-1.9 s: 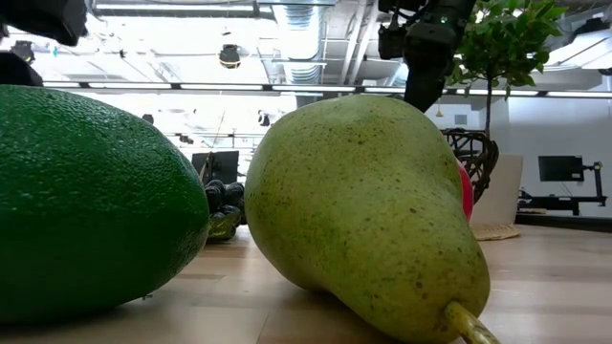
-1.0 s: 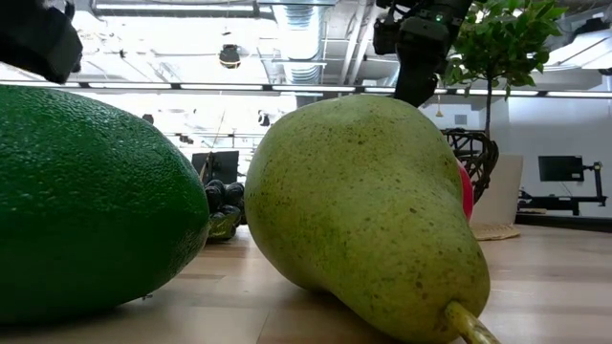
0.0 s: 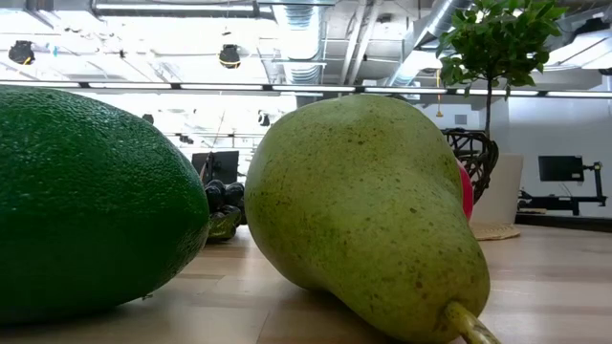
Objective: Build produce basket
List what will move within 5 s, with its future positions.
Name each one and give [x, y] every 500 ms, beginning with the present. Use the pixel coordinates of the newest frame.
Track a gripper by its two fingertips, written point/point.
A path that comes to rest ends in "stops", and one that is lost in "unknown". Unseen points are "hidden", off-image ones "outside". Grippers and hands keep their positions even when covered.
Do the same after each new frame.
red strawberry: hidden hidden hidden hidden hidden hidden [419, 104] [443, 134] hidden hidden hidden
robot's left gripper: outside outside outside outside outside outside [253, 18]/outside [219, 69]/[242, 25] [206, 97]/[231, 53] [166, 172]/[205, 145] [126, 230]/[167, 222]
robot's right gripper: outside outside outside outside outside outside [410, 109]/[418, 110] [429, 138]/[434, 138] [429, 137]/[432, 138] [429, 137]/[431, 138] [425, 136]/[425, 137]

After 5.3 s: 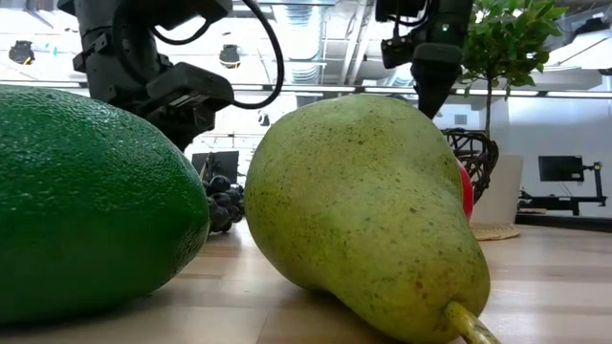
bunch of dark grapes: [218, 204] [222, 185] [245, 38] hidden hidden hidden hidden hidden hidden hidden [381, 94]
robot's left gripper: [142, 227]/[164, 222] [174, 198]/[174, 198] [234, 40]/[234, 39] outside outside outside outside outside outside outside outside
robot's right gripper: [420, 135]/[421, 137] [389, 94]/[394, 106] outside/[358, 15] outside outside outside outside outside outside outside [361, 46]/[365, 52]

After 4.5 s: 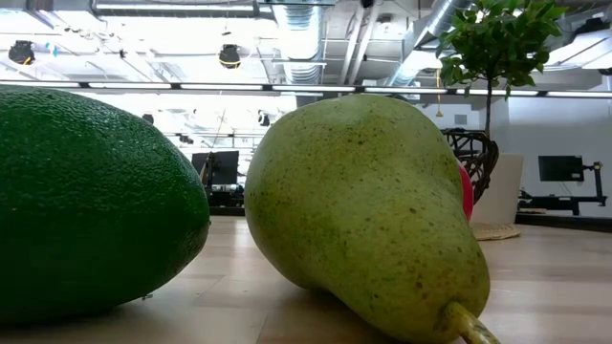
pink dragon fruit: hidden hidden hidden hidden hidden hidden hidden hidden hidden [606, 182] [545, 36]
robot's right gripper: outside [361, 46]/[365, 52] [387, 117]/[391, 120] [401, 136]/[409, 140] [414, 98]/[424, 111] [535, 28]/[538, 58] outside outside outside outside outside

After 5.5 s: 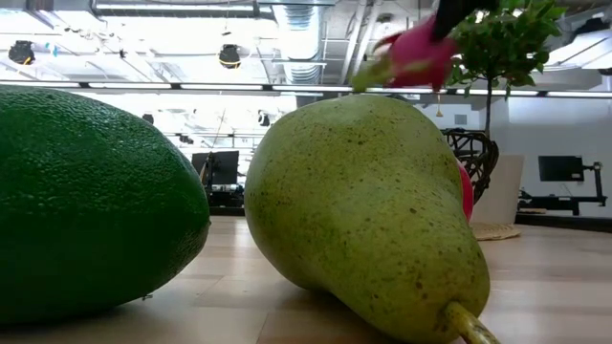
pink dragon fruit: [414, 57] [402, 97] [367, 102] [375, 98] hidden hidden hidden hidden hidden hidden hidden
robot's left gripper: outside outside outside outside outside outside outside [234, 2]/outside [250, 22]/outside stops
robot's right gripper: [433, 43]/[433, 43] [403, 94]/[403, 94] [380, 89]/[380, 89] [374, 98]/[374, 98] [376, 123]/[377, 124] [364, 103]/[369, 110] [435, 44]/[446, 57] [552, 87]/[580, 92] outside outside outside

